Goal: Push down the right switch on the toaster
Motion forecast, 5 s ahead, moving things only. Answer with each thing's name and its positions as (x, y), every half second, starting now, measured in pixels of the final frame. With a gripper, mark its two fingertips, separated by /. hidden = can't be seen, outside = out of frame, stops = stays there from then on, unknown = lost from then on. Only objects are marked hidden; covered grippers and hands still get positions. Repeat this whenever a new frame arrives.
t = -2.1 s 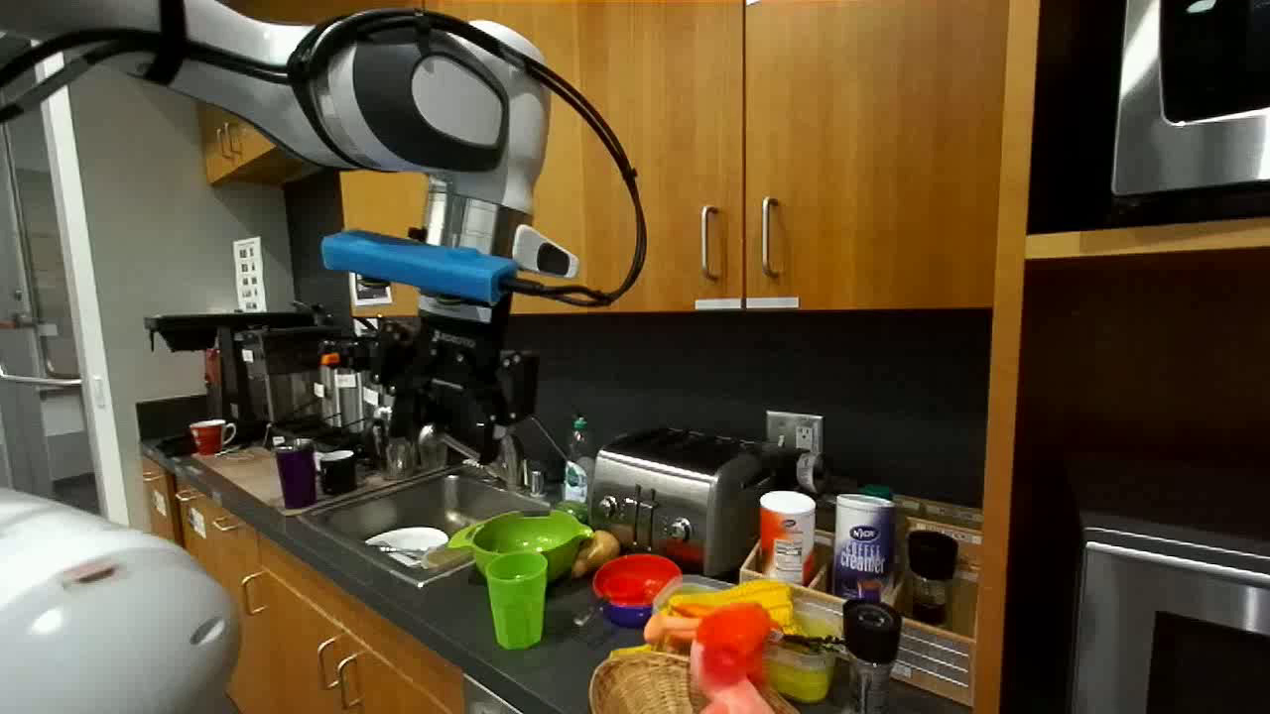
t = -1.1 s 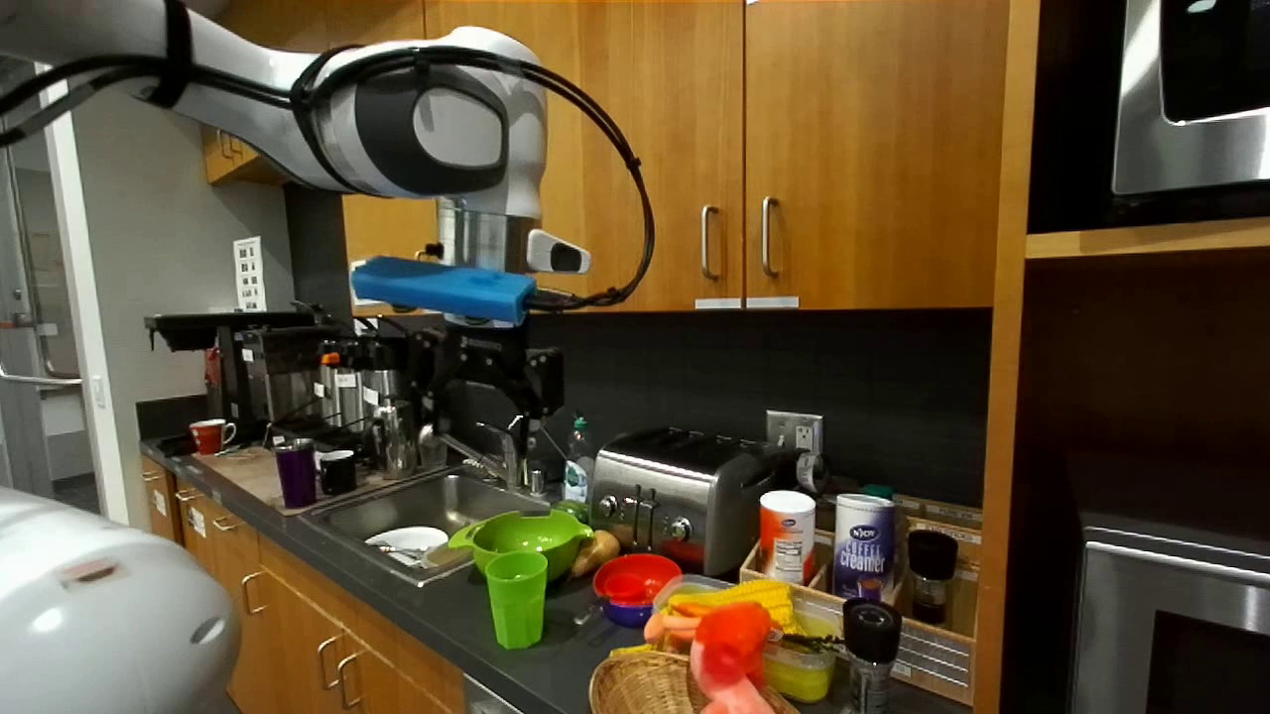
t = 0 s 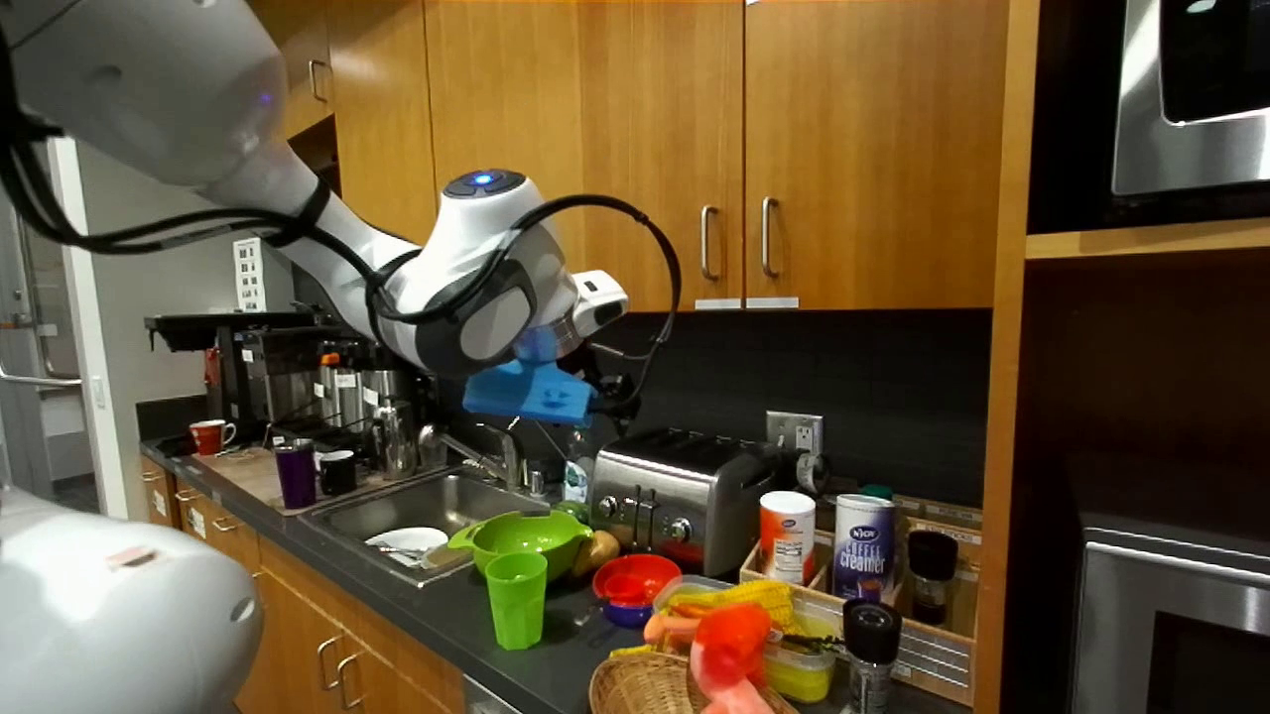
gripper: (623, 431)/(563, 424) (625, 434)/(565, 426) (617, 398)/(557, 392) (602, 393)/(543, 381) (636, 411)/(582, 394) (637, 426)/(586, 408) (644, 442)/(592, 431) (655, 442)/(603, 445) (644, 446)/(594, 454) (644, 455)/(594, 460) (645, 501)/(595, 496)

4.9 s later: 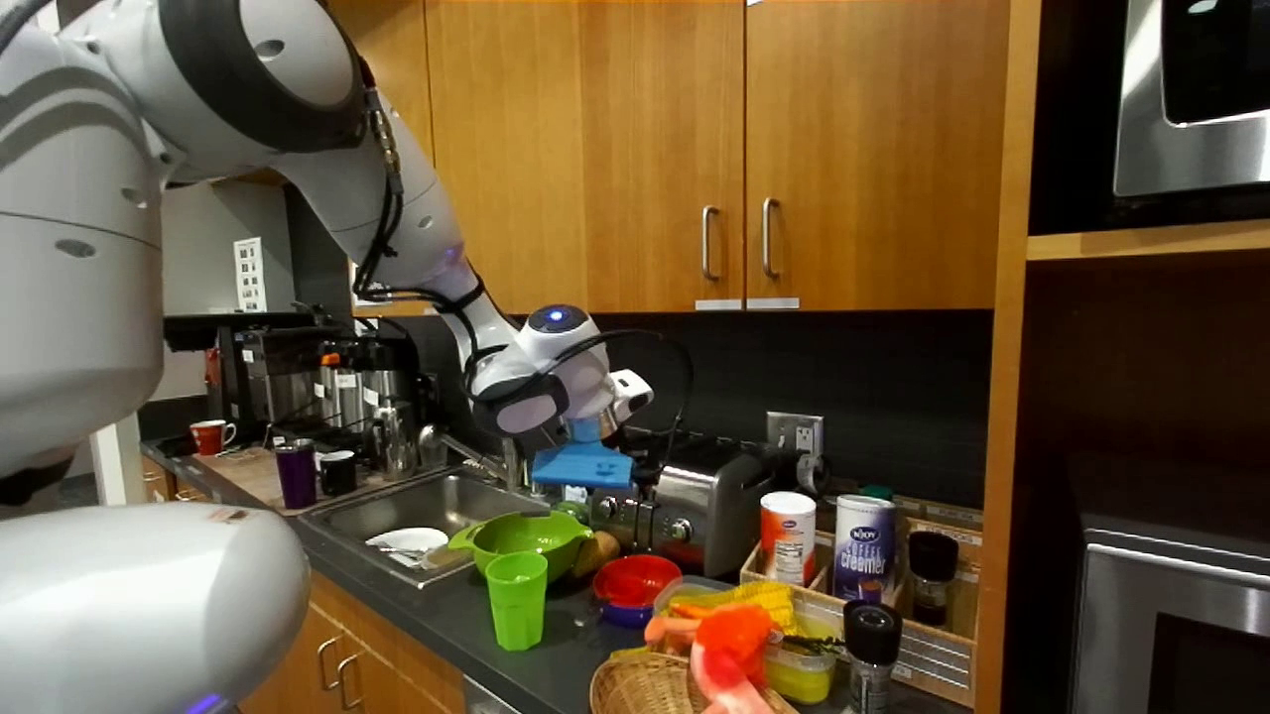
gripper: (644, 493)/(594, 489) (643, 501)/(595, 491) (634, 484)/(588, 472) (637, 486)/(591, 474) (643, 487)/(597, 476) (645, 486)/(600, 472) (640, 486)/(614, 478) (627, 483)/(627, 483) (631, 483)/(631, 483) (638, 490)/(638, 490) (639, 493)/(639, 492)

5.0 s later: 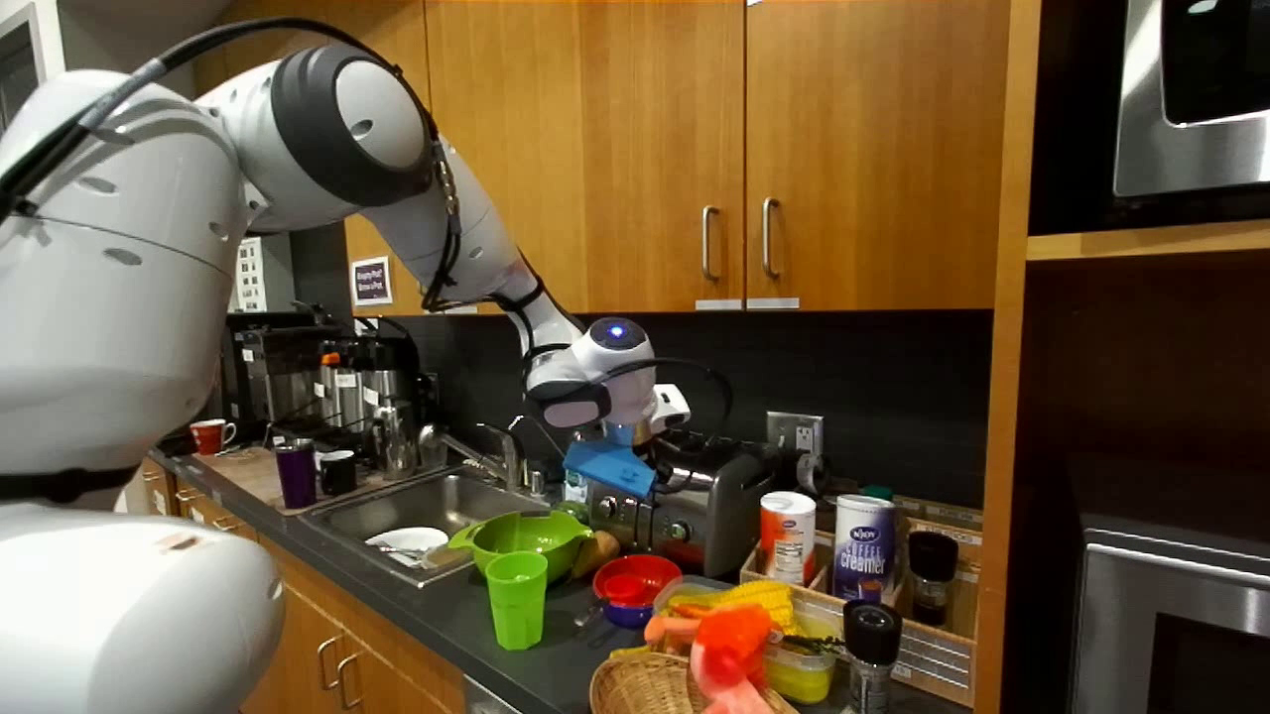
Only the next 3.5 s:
gripper: (639, 493)/(639, 492) (641, 494)/(640, 494) (643, 497)/(642, 497) (644, 505)/(644, 505) (644, 520)/(643, 520) (644, 522)/(644, 522) (644, 530)/(643, 530) (643, 539)/(643, 539)

